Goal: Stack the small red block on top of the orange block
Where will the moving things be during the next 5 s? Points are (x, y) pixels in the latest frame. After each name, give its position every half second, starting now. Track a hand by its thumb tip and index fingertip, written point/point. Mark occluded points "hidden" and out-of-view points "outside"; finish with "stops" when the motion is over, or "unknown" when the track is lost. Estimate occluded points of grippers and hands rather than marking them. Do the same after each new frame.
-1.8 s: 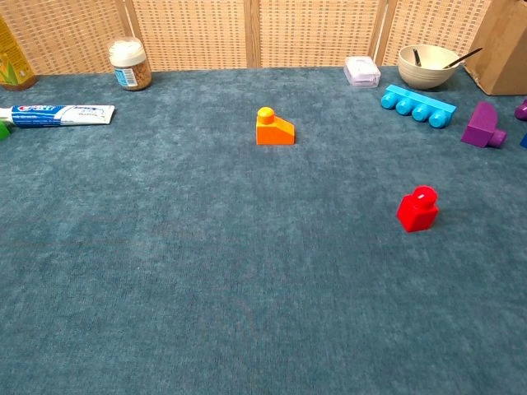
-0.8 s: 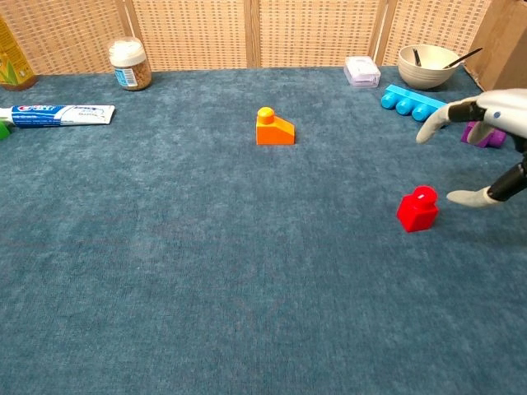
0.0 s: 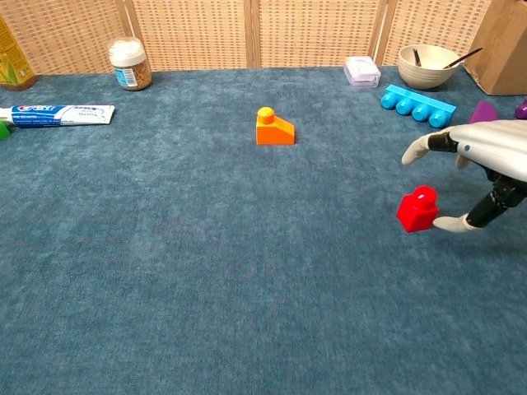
small red block: (418, 210) (418, 210) (418, 210) (418, 210) (419, 212) (419, 213) (415, 202) (392, 174) (351, 143) (322, 115) (297, 93)
white and black robot hand: (435, 222)/(404, 162) (431, 230)/(401, 174) (433, 233)/(405, 187) (439, 235)/(408, 198) (431, 234)/(407, 202) (424, 229)/(408, 202) (417, 218)/(405, 189) (393, 190)/(384, 161) (353, 159)/(345, 130) (325, 130)/(315, 103) (301, 108)/(290, 82)

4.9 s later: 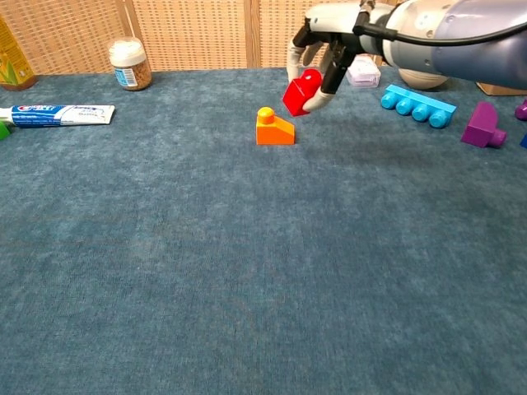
small red block: (301, 93) (281, 94) (275, 92) (270, 94) (265, 99) (267, 103) stops
white and black robot hand: (305, 108)/(294, 81) (284, 108)/(273, 82) (278, 105)/(268, 81) (274, 107)/(263, 83) (269, 111)/(257, 88) (271, 114)/(259, 91) (271, 113)/(258, 90) (280, 100)/(266, 76) (296, 81)/(282, 54) (356, 57)/(343, 26) (431, 52)/(415, 12)

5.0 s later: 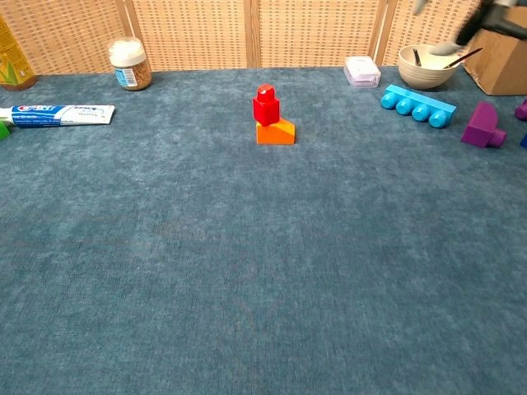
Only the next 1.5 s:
white and black robot hand: (431, 52)/(415, 12) (508, 35)/(502, 0) outside outside

